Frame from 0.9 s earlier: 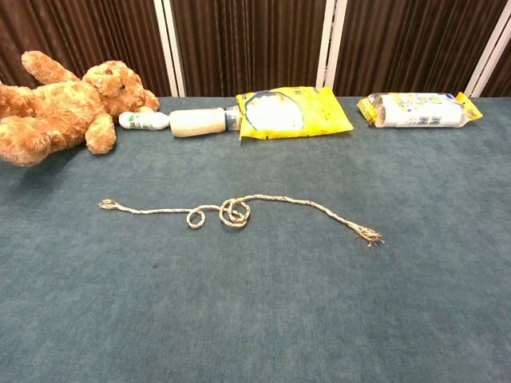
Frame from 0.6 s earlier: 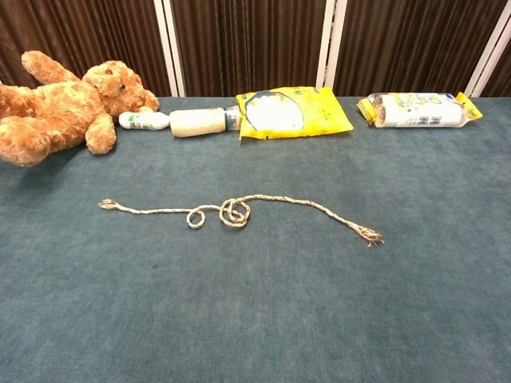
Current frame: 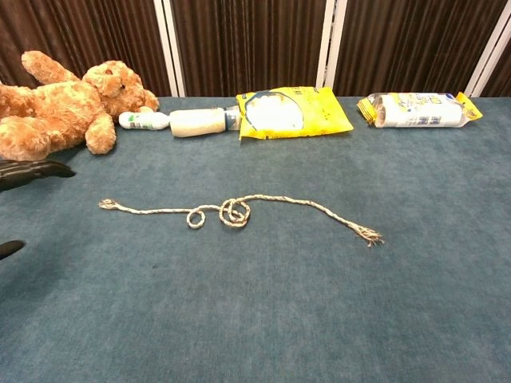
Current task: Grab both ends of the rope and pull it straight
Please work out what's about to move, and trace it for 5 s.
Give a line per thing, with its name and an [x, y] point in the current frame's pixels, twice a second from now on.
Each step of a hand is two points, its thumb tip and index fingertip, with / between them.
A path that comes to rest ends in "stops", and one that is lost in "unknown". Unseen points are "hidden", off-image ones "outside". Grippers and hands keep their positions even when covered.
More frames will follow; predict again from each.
beige braided rope: [238, 211] [238, 211] [238, 211] [238, 211] [238, 211] [237, 211] [235, 211] [225, 209] [216, 207] [212, 207] [211, 207]
left robot hand: [23, 243]/[74, 174] [102, 219]/[129, 187] [117, 214]/[133, 197] [120, 213]/[125, 207] [117, 211]/[119, 206] [114, 209]/[116, 204] [101, 209]/[104, 203] [78, 198]/[80, 192] [69, 189]/[70, 184] stops
right robot hand: outside outside outside outside outside outside [509, 235]/[482, 196] [417, 240]/[399, 207] [357, 241]/[346, 215] [363, 235]/[356, 215] [363, 233]/[360, 226]

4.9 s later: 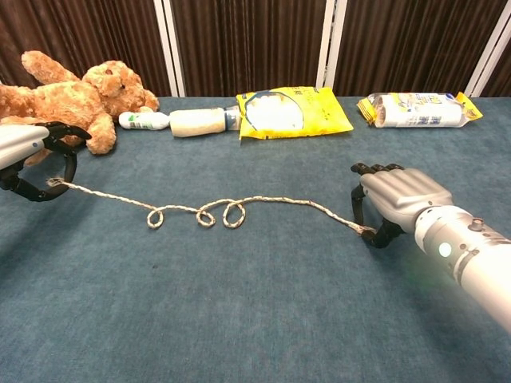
beige braided rope: [212, 207] [211, 207] [226, 205] [243, 199] [263, 183] [275, 188] [282, 195] [287, 201] [291, 209] [294, 212] [294, 212]
left robot hand: [66, 187]/[68, 181] [65, 186]/[66, 180] [43, 179]/[45, 174] [22, 177]/[23, 172] [14, 188]/[16, 183] [17, 195]/[19, 189] [22, 203]/[24, 197] [27, 210]/[30, 204] [32, 215]/[44, 202] [31, 213]/[58, 173] outside
right robot hand: [363, 234]/[360, 226] [364, 231]/[362, 226] [409, 200]/[406, 195] [462, 172]/[458, 166] outside outside outside outside outside outside outside

